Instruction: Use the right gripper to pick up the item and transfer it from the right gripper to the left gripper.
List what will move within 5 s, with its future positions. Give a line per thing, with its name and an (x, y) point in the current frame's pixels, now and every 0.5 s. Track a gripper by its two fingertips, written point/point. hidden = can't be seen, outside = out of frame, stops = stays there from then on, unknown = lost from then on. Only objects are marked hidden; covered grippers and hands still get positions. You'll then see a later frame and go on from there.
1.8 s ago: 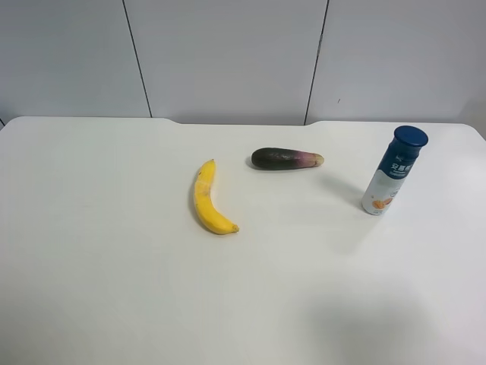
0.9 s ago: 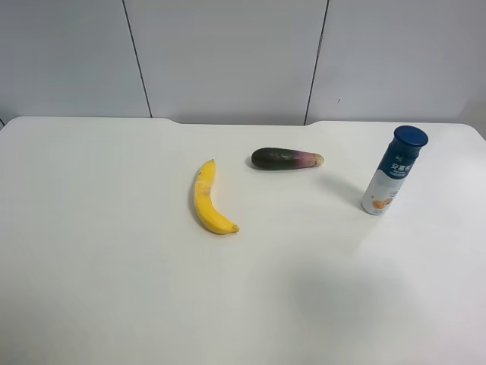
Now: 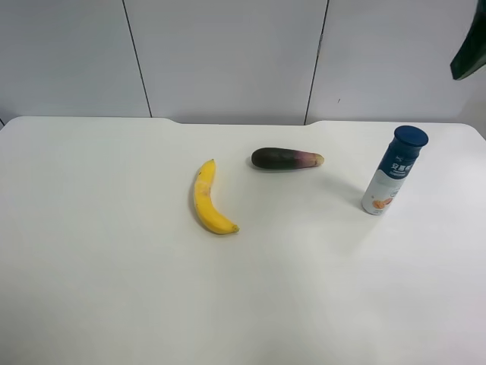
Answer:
blue and white drink bottle: (393, 172) (393, 172) (393, 172) (393, 172) (393, 172) (397, 156) (379, 134) (342, 120) (305, 104) (265, 89) (225, 94)
right gripper: (455, 78)/(484, 76) (403, 126)/(478, 125) (393, 142)/(458, 139) (384, 158)/(437, 153) (384, 165)/(423, 161) (391, 149)/(425, 146) (376, 124)/(410, 124) (343, 105)/(375, 108) (311, 84)/(342, 92) (280, 65)/(308, 79) (242, 68)/(269, 85)

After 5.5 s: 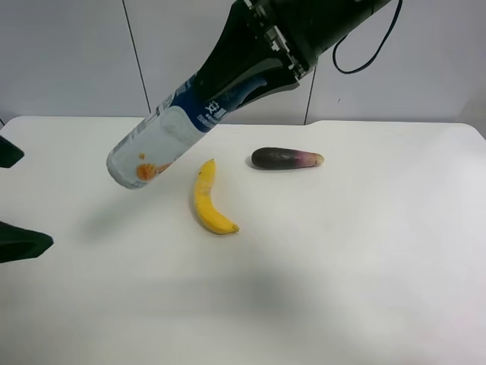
blue and white drink bottle: (185, 123) (154, 136) (150, 141) (153, 144) (154, 148) (154, 150) (154, 150) (154, 150) (154, 150) (157, 144) (159, 136)
right gripper: (199, 94)/(226, 111) (164, 108)/(200, 121) (158, 114)/(197, 125) (160, 118)/(205, 129) (163, 126)/(221, 135) (186, 123)/(247, 122) (255, 49)/(319, 69) outside outside outside outside
left gripper: (52, 241)/(24, 154) (118, 239)/(83, 152) (139, 217)/(108, 157) (145, 202)/(117, 162) (142, 206)/(115, 166) (141, 208)/(114, 167) (141, 208)/(114, 167) (141, 208)/(114, 167) (141, 208)/(114, 167) (145, 203)/(117, 162) (150, 196)/(120, 156)

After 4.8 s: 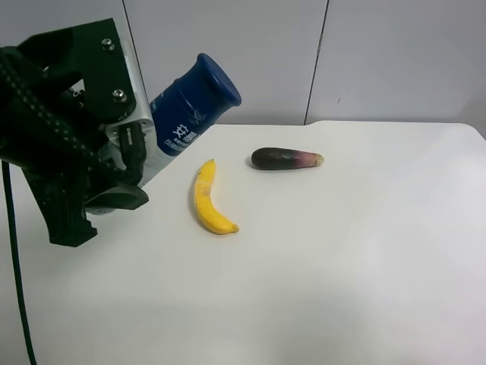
blue and white drink bottle: (159, 140) (116, 116) (52, 87) (63, 130) (75, 172) (80, 195) (82, 204) stops
left gripper: (148, 198)/(120, 158) (120, 174)/(82, 144) (76, 141)/(27, 125) (80, 175)/(38, 162) (84, 208)/(50, 198) (91, 222)/(50, 213) (100, 223)/(43, 214) outside outside outside outside

